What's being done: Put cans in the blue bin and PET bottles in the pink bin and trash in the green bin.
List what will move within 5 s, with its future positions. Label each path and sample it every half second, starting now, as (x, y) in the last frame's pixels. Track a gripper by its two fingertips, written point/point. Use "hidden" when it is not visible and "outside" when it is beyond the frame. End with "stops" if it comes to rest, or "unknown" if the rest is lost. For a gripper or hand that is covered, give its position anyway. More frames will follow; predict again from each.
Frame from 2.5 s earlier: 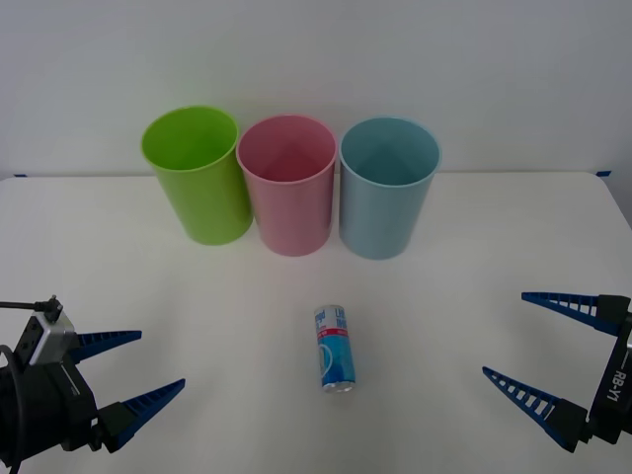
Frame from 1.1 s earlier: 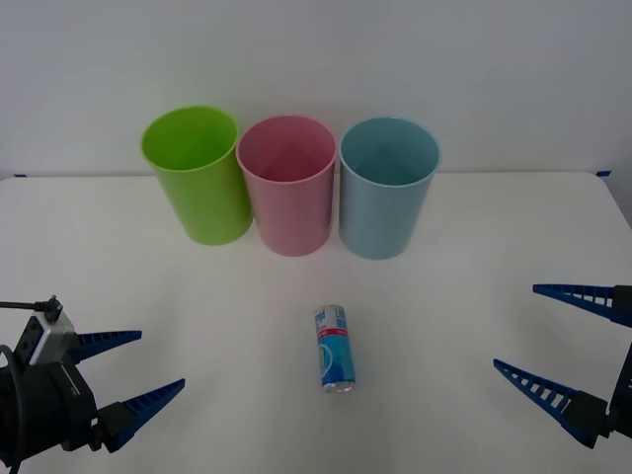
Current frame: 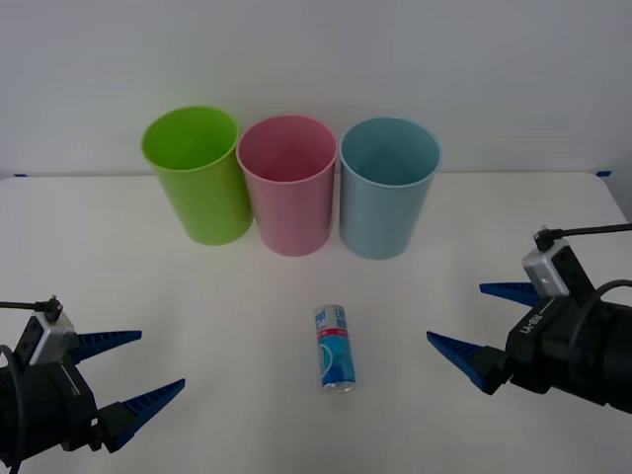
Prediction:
blue and white soda can: (335, 349) (335, 349) (335, 349) (335, 349) (335, 349) (335, 349) (335, 349) (335, 349) (333, 349) (332, 343) (324, 317)
robot's right gripper: (432, 335)/(480, 292) (396, 353)/(446, 311) (372, 359)/(419, 317) (346, 362)/(390, 321) (330, 361)/(376, 324) (319, 365)/(365, 331) (312, 369)/(357, 334) (304, 364)/(348, 330) (321, 353)/(336, 340) (332, 347)/(334, 345) (316, 314)/(318, 312)

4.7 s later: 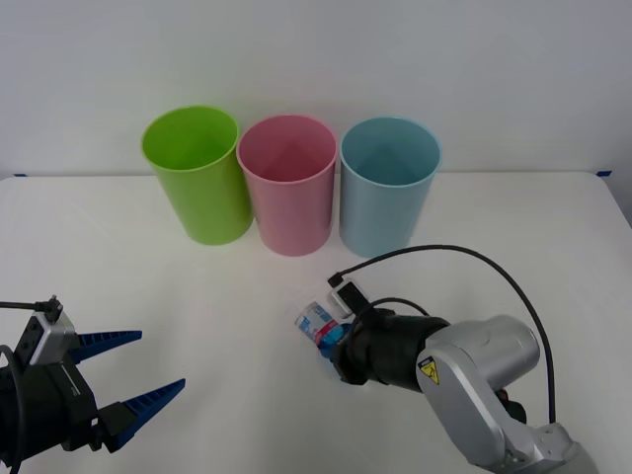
blue and white soda can: (332, 341) (327, 308) (357, 278) (395, 216) (417, 128) (408, 82) (391, 88) (387, 131) (383, 174) (383, 193) (385, 197)
robot's right gripper: (327, 340)/(330, 338) (317, 304)/(319, 302) (355, 279)/(358, 276) (388, 216)/(391, 213) (424, 119)/(427, 116) (408, 73)/(411, 72) (382, 75)/(385, 74) (378, 104)/(381, 102) (372, 115)/(393, 104) (361, 124)/(412, 98) (369, 99)/(418, 72)

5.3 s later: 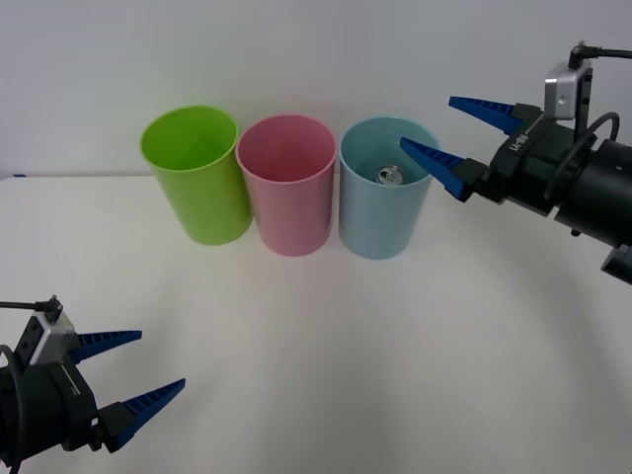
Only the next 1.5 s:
robot's right gripper: (398, 128)/(443, 94) (458, 244)/(492, 189) (493, 348)/(519, 278) (510, 401)/(532, 324)

